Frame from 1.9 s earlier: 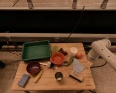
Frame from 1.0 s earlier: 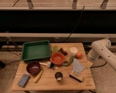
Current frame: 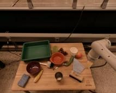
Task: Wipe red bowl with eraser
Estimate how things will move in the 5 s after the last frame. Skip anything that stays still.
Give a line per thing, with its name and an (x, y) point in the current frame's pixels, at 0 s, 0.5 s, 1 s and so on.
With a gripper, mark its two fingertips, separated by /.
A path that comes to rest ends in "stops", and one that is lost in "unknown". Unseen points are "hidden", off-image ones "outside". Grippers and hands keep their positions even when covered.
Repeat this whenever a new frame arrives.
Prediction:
wooden eraser with black felt: (76, 76) (76, 76) (76, 76) (76, 76) (76, 76) (76, 76) (76, 76) (76, 76) (76, 76) (77, 76) (78, 72)
robot's right gripper: (88, 58)/(87, 70) (88, 58)/(87, 70) (88, 58)/(87, 70) (88, 59)/(87, 70) (88, 64)/(87, 75) (85, 68)/(83, 80) (82, 71)/(80, 83) (80, 72)/(78, 84) (79, 73)/(77, 83) (80, 76)/(79, 78) (81, 74)/(81, 75)

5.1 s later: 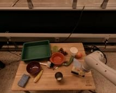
wooden eraser with black felt: (78, 71) (76, 62) (69, 59) (63, 57) (57, 56) (57, 59) (60, 59) (60, 55) (61, 56) (61, 59) (61, 58)
robot's right gripper: (81, 73)/(81, 73) (78, 64)/(78, 64) (70, 60)/(69, 60) (65, 57)/(65, 58) (59, 56)/(59, 57) (58, 60)/(58, 61) (65, 60)/(65, 61) (63, 55)/(63, 56) (60, 56)/(60, 56) (60, 59)/(60, 60) (66, 60)/(66, 61)

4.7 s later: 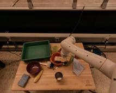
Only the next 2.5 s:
wooden eraser with black felt: (61, 60) (61, 57) (62, 55) (60, 57) (61, 62) (64, 58)
red bowl: (57, 59) (58, 60) (58, 60) stops
robot's right gripper: (63, 60)/(63, 61) (68, 58)/(68, 59) (66, 54)/(66, 55) (62, 58)/(62, 58) (63, 63)/(63, 64) (68, 57)/(67, 62)

